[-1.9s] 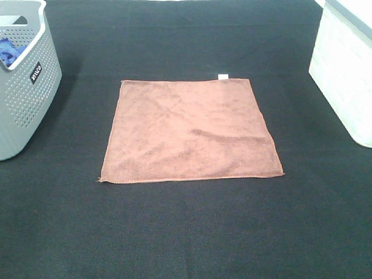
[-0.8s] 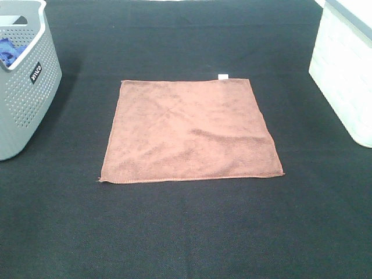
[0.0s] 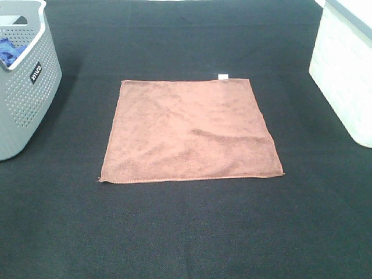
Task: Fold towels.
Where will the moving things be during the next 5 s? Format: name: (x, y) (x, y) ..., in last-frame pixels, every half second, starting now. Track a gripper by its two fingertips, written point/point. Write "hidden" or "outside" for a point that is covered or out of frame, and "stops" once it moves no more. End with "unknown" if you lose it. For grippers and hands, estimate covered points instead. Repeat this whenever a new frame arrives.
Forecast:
left gripper: outside outside outside outside outside outside outside outside (98, 170)/(77, 185) (108, 163)/(90, 179) (130, 157)/(109, 170)
right gripper: outside outside outside outside outside outside outside (337, 122)/(363, 137) (287, 125)/(320, 142) (260, 133)/(293, 151) (260, 145)/(289, 163)

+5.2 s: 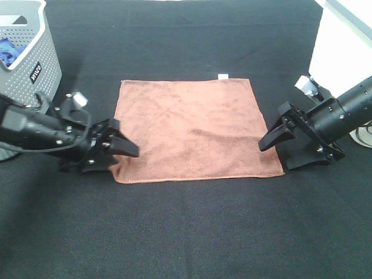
orange towel: (191, 132) (196, 130) (189, 140) (183, 152) (181, 158) (180, 138) (181, 127) stops
left gripper: (139, 155)/(116, 167) (150, 162)/(144, 167) (134, 181)/(129, 185) (117, 199)/(113, 204) (108, 199)/(104, 204) (114, 143)/(110, 147) (121, 115)/(116, 119) (126, 109)/(113, 113) (131, 115)/(101, 122) (128, 123)/(96, 134) (126, 122)/(108, 128)
right gripper: (261, 149)/(288, 169) (250, 161)/(269, 165) (255, 171)/(267, 174) (262, 180)/(267, 184) (264, 177)/(268, 181) (249, 115)/(253, 119) (242, 100)/(245, 104) (237, 100)/(248, 107) (236, 102)/(263, 114) (245, 106)/(276, 117) (245, 106)/(276, 117)

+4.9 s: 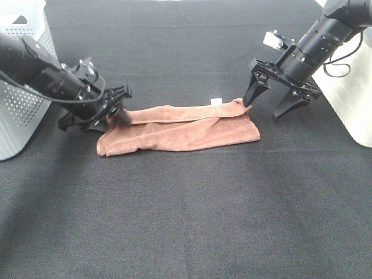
orange towel: (180, 128) (175, 127) (171, 113) (178, 109) (200, 124) (205, 124) (205, 124) (206, 124) stops
left gripper: (130, 123)/(107, 131) (115, 119)/(109, 122) (134, 81)/(129, 85) (168, 67)/(163, 70) (225, 94)/(217, 100) (234, 70)/(210, 90) (187, 58)/(159, 70) (160, 75)/(131, 82) (158, 73)/(127, 79) (143, 51)/(110, 54) outside
right gripper: (245, 106)/(276, 117) (245, 106)/(276, 117) (245, 106)/(276, 117) (245, 106)/(276, 117) (245, 106)/(276, 117) (234, 97)/(264, 109) (202, 75)/(231, 92) (194, 97)/(216, 115) (228, 106)/(253, 117) (242, 74)/(272, 86) (279, 68)/(311, 80)

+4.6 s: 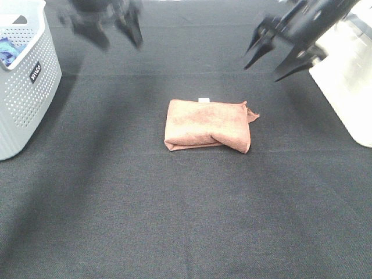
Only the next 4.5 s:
right gripper: (245, 68)/(276, 80) (288, 68)/(319, 79) (331, 69)/(363, 78) outside outside outside outside outside outside outside

